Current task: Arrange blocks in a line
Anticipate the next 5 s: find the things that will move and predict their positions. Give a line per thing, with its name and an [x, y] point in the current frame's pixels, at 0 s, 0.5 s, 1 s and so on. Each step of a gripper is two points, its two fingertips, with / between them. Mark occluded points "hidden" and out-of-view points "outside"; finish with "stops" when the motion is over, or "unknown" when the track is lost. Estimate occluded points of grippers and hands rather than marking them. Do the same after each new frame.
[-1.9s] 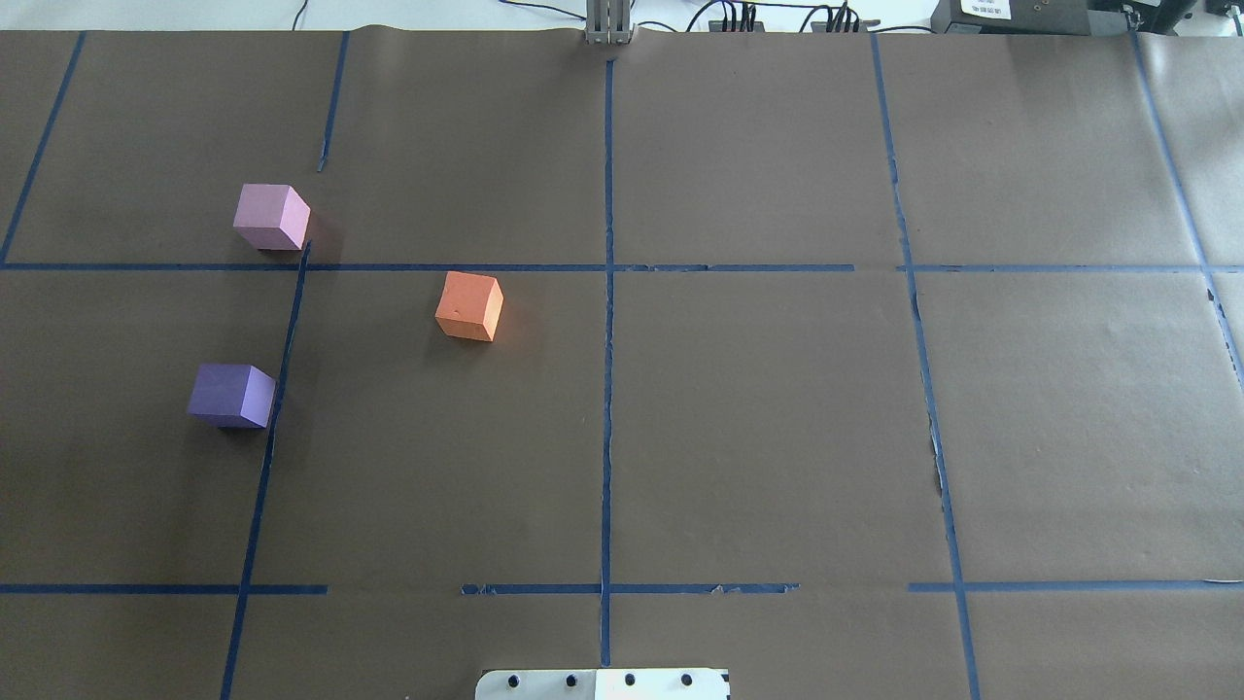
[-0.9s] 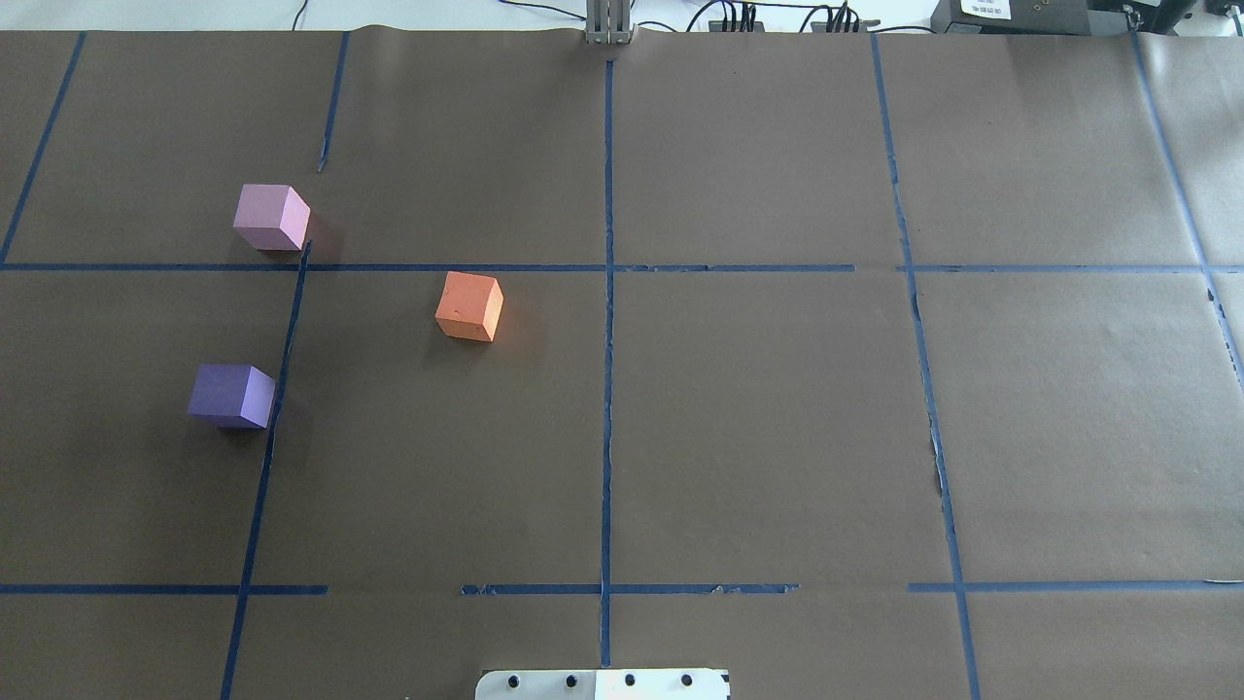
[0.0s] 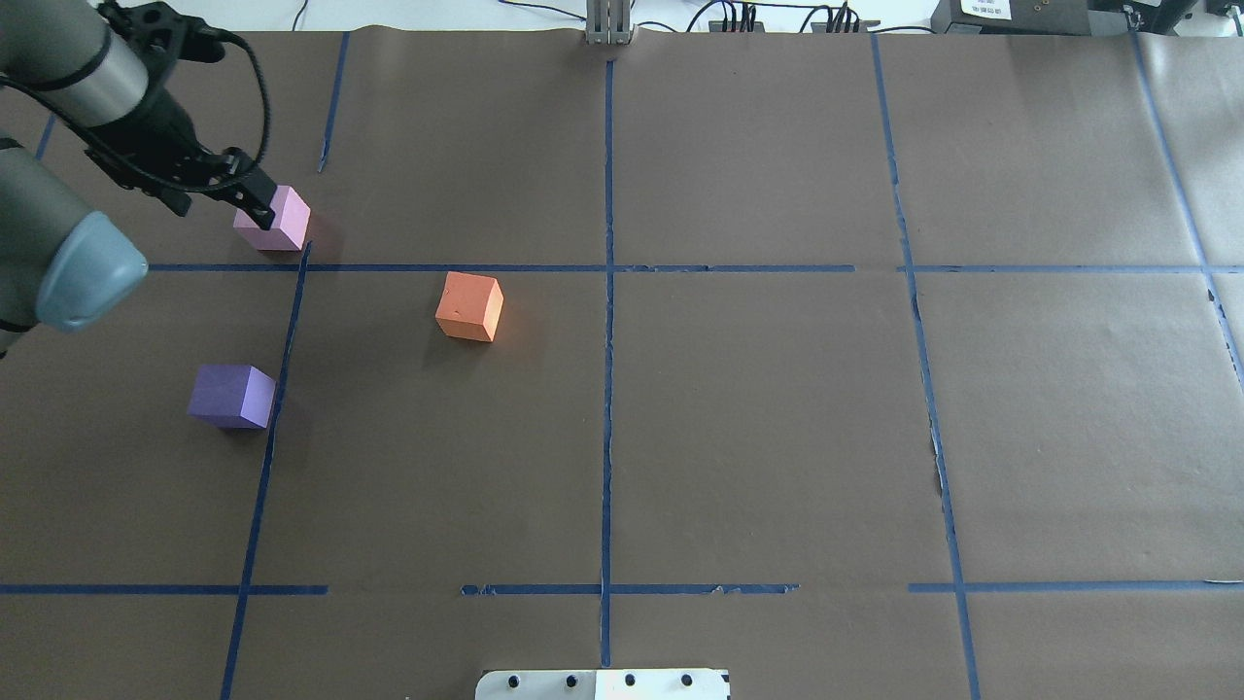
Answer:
orange cube: [468, 307] [468, 307] [468, 307] [468, 307] [468, 307] [468, 307] [469, 303] [470, 291] [414, 275] [329, 270] [280, 288]
robot's left gripper: [182, 209]/[259, 223] [308, 252]/[385, 262] [389, 277]/[463, 283] [411, 284]/[483, 290] [425, 296]/[495, 301] [431, 308]/[500, 314] [436, 311]/[500, 315] [457, 304]/[495, 306] [416, 269]/[457, 270] [308, 274]/[350, 271] [259, 294]/[300, 291]

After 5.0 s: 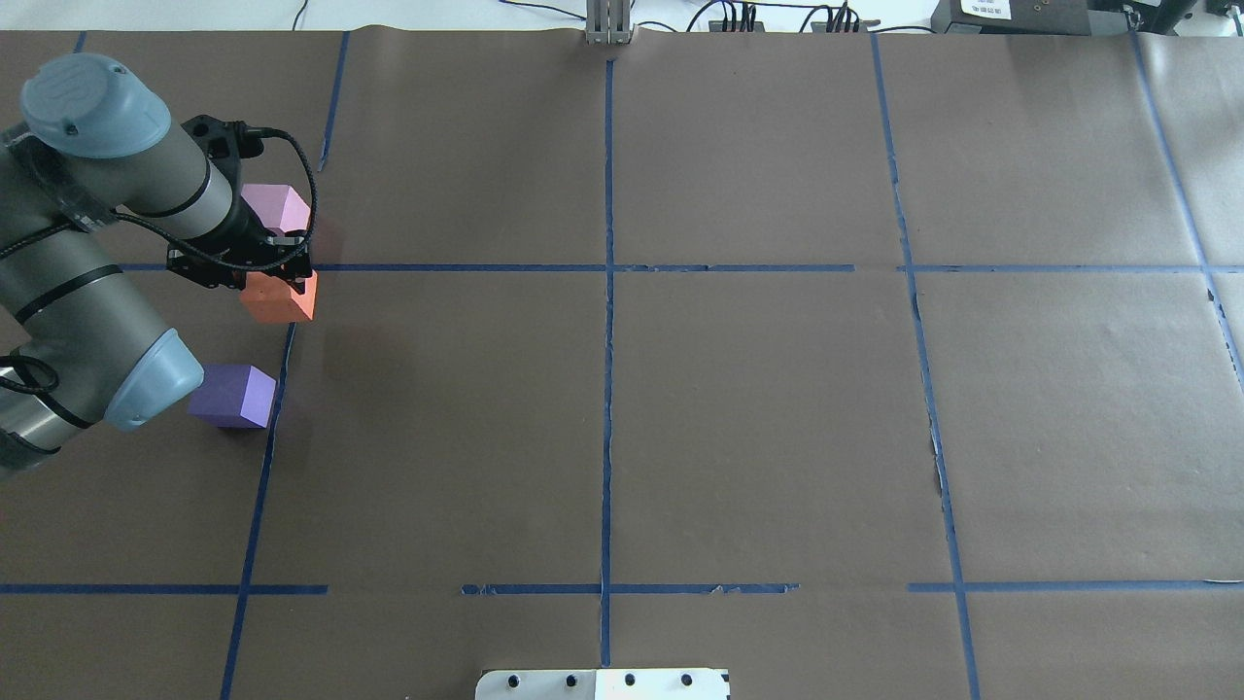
orange cube: [280, 288] [266, 297] [251, 305] [241, 300] [243, 301] [248, 306] stops
robot's left gripper: [259, 294]/[300, 291] [243, 303]/[284, 302] [231, 310]/[270, 310] [219, 304]/[258, 304] [218, 304]/[258, 304] [223, 309]/[262, 309] [202, 306]/[275, 306] [195, 290]/[268, 291] [132, 218]/[207, 228] outside/[31, 187] outside

